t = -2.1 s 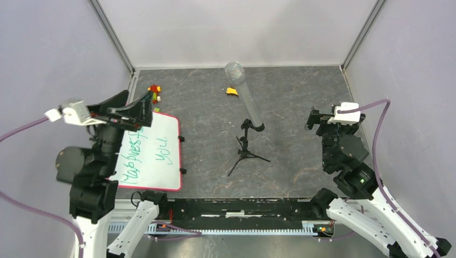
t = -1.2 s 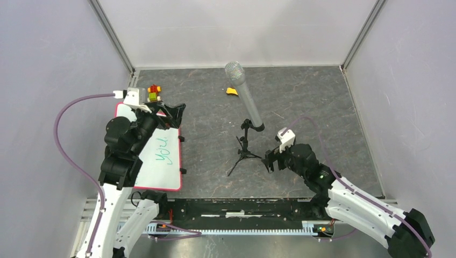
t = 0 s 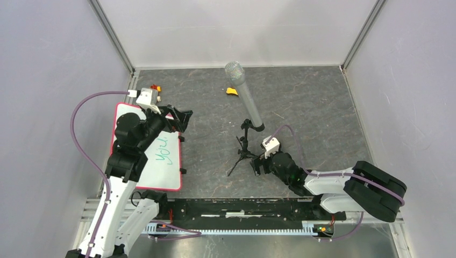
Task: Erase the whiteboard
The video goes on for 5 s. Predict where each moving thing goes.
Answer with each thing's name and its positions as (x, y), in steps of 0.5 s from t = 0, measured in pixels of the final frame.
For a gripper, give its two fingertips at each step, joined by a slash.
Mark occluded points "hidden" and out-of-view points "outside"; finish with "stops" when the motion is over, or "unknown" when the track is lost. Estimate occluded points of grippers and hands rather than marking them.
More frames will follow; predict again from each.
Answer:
microphone on tripod stand: (247, 118) (245, 113) (239, 103) (234, 88) (231, 82) (229, 78) stops
robot's right gripper: (250, 162)/(266, 152) (247, 150)/(264, 143) (241, 140)/(259, 134) (238, 126)/(256, 121) (232, 117)/(250, 114) (235, 124)/(253, 118) (220, 165)/(229, 148) (191, 173)/(196, 156) (184, 175)/(187, 161) (182, 174)/(183, 168) (187, 173)/(188, 170)

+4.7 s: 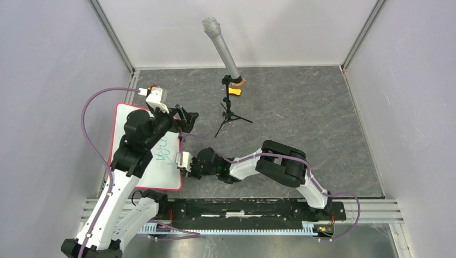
red-framed whiteboard: (145, 149) (160, 148) (178, 147) (184, 146) stops
yellow eraser: (234, 92) (234, 92) (234, 92) (234, 92) (234, 92) (234, 92) (234, 92) (234, 92) (234, 92) hidden (255, 105)
robot's right gripper: (182, 172)/(182, 169) (192, 174)/(192, 171) (211, 174)/(211, 171) (218, 175)/(218, 172) (235, 169)/(242, 155) (248, 120)/(261, 116) (235, 92)/(243, 91) (231, 87)/(241, 85) (228, 91)/(237, 87) (234, 94)/(241, 91) (251, 101)/(262, 97)

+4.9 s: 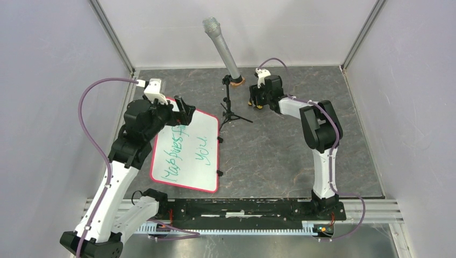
yellow eraser: (255, 105) (255, 105) (254, 105) hidden hidden (255, 130) (229, 155) (207, 153) (197, 151) stops
robot's left gripper: (173, 104)/(194, 106) (169, 114)/(190, 114) (157, 122)/(179, 119) (146, 125)/(169, 118) (150, 129)/(169, 123) (156, 129)/(167, 125) (158, 128)/(167, 125) stops
robot's right gripper: (250, 101)/(261, 97) (248, 107)/(259, 98) (250, 105)/(256, 100) (251, 106)/(256, 102) (261, 113)/(266, 111) (256, 126)/(261, 123) (225, 159)/(228, 154) (196, 150)/(199, 145) (193, 157)/(198, 148) (192, 158)/(195, 151) (191, 155)/(193, 151)

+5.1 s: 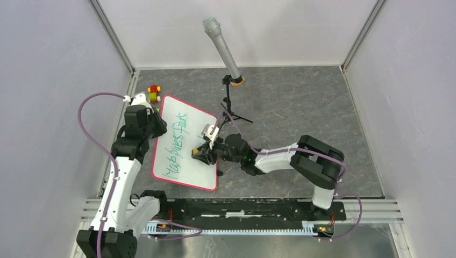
yellow eraser: (197, 152) (201, 152) (205, 151) (207, 150) (205, 146) (201, 142) (201, 137) (196, 131) (204, 132) (203, 134) (205, 157)
robot's right gripper: (194, 155)/(196, 150) (203, 156)/(206, 152) (188, 150)/(191, 146) (201, 153)/(204, 149) (192, 145)/(195, 141) (196, 145)/(199, 142) (194, 137)/(197, 134) (194, 136)/(197, 133) (198, 133)/(201, 130) (200, 137)/(204, 134) (205, 162)/(208, 159)

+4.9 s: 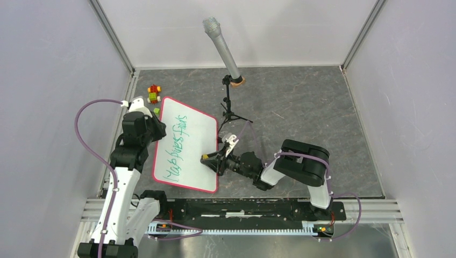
yellow eraser: (206, 157) (201, 157) (193, 154) (178, 149) (182, 154) (184, 153) (183, 149) (173, 145) (174, 151) (171, 150) (178, 161)
robot's right gripper: (202, 160)/(205, 157) (193, 160)/(196, 156) (196, 163)/(199, 158) (170, 152)/(173, 147) (179, 159)/(182, 154) (159, 155)/(162, 149) (175, 151)/(178, 146) (167, 148)/(169, 143) (168, 157)/(170, 151) (162, 153)/(163, 146) (176, 173)/(176, 166)

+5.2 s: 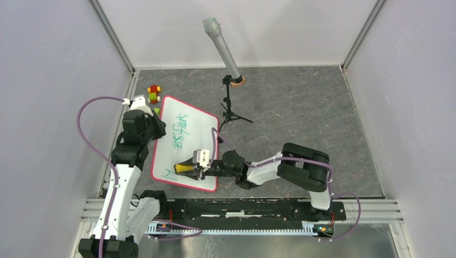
yellow eraser: (184, 168) (167, 167) (183, 176) (165, 175) (172, 176) (181, 168) (176, 147) (179, 148) (177, 147) (177, 143) (175, 138)
robot's right gripper: (178, 173)/(178, 167) (157, 171)/(157, 165) (179, 181)/(179, 174) (158, 178)/(158, 171) (175, 179)/(176, 172) (172, 173)/(173, 167) (172, 153)/(178, 140) (179, 156)/(184, 142) (175, 153)/(179, 142) (177, 149)/(179, 143) (187, 146)/(190, 141)

